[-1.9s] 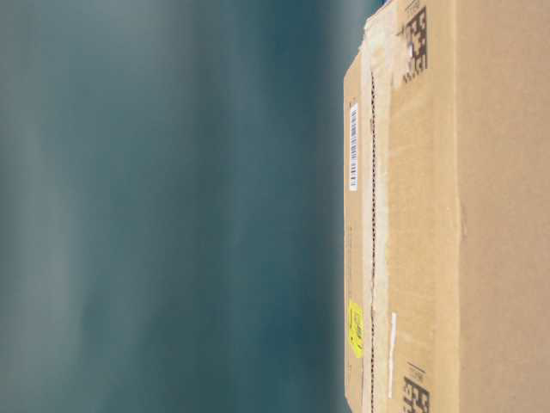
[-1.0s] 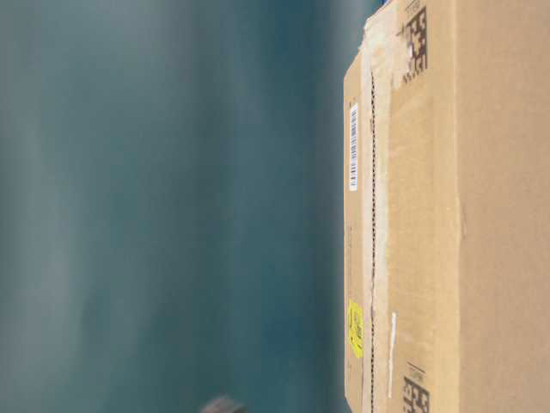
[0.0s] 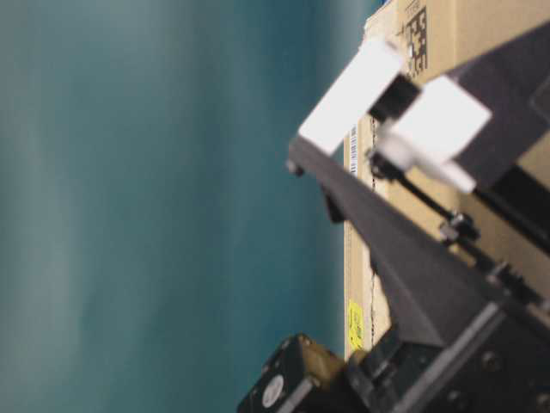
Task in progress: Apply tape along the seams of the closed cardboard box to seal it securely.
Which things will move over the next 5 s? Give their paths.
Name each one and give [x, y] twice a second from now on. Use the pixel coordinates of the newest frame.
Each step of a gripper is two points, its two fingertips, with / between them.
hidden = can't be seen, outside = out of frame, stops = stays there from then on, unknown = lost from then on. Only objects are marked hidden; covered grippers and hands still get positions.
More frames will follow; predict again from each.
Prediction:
brown tape strip: hidden hidden hidden hidden hidden [304, 168] [337, 198] [358, 214] [368, 223] stops
robot's left gripper: outside outside outside outside [282, 69]/[293, 75] [215, 211]/[223, 214] [256, 227]/[263, 230] [311, 252]/[317, 256] [322, 256]/[328, 260] [323, 257]/[329, 261] [327, 260]/[333, 265]
robot's right gripper: outside outside outside outside outside outside outside outside [203, 44]/[203, 48] [239, 219]/[235, 211] [293, 243]/[282, 232]

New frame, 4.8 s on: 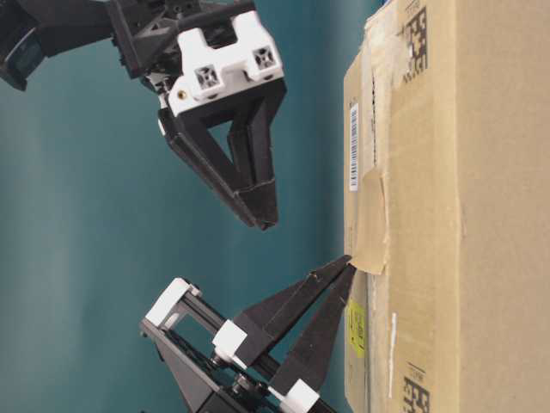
brown tape strip: [370, 224] [368, 225] [367, 226] [367, 227] [367, 229] [366, 232] [366, 242] [367, 248] stops
robot's left gripper: [327, 260]/[333, 264] [327, 261]/[333, 266] [332, 266]/[338, 270] [337, 269]/[343, 274] [294, 239]/[370, 294] [297, 239]/[364, 303] [310, 255]/[367, 330] [311, 259]/[366, 336] [294, 263]/[350, 341] [167, 271]/[240, 314] [210, 271]/[217, 275]
robot's right gripper: [257, 240]/[250, 230] [341, 244]/[325, 233] [363, 240]/[345, 229] [368, 237]/[350, 225] [368, 237]/[352, 224] [368, 237]/[353, 224] [370, 235]/[354, 223] [372, 235]/[356, 222] [372, 234]/[356, 222] [367, 213]/[352, 203] [275, 218]/[274, 216]

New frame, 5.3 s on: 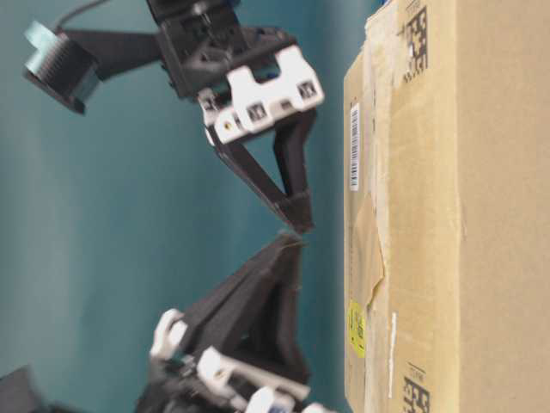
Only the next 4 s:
robot's left gripper: [267, 243]/[271, 244] [336, 223]/[340, 224] [352, 239]/[356, 239] [358, 284]/[361, 285] [291, 295]/[294, 297] [348, 260]/[352, 262] [376, 258]/[380, 259] [357, 324]/[361, 326] [233, 395]/[235, 399]
robot's right gripper: [294, 241]/[293, 238] [330, 276]/[327, 273] [355, 262]/[353, 259] [370, 227]/[368, 224] [316, 211]/[315, 209] [338, 301]/[336, 297] [375, 286]/[372, 283] [400, 242]/[397, 240] [319, 166]/[318, 166]

